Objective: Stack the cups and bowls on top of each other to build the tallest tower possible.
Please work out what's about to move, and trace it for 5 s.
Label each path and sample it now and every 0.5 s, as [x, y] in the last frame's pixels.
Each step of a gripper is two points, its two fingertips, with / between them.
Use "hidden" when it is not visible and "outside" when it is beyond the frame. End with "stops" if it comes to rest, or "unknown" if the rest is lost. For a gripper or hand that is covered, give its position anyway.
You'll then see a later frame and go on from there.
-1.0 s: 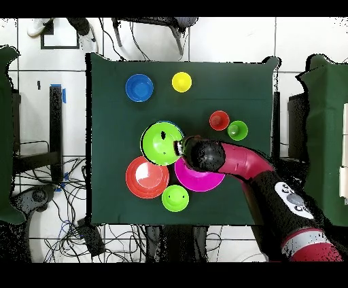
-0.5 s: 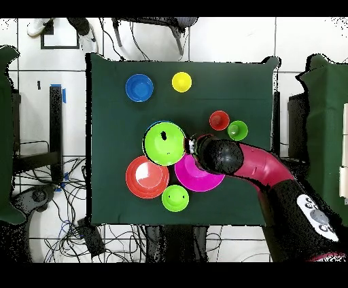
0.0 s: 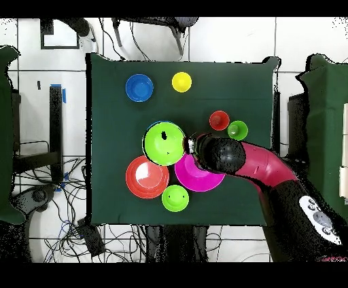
gripper: [188, 141]/[199, 139] [187, 141]/[198, 139] [216, 135]/[228, 133] [255, 104]/[269, 103] [260, 77]/[273, 75] [240, 64]/[251, 61] [245, 39]/[257, 37] [273, 33]/[285, 32] [284, 22]/[297, 22] [299, 1]/[313, 1] outside

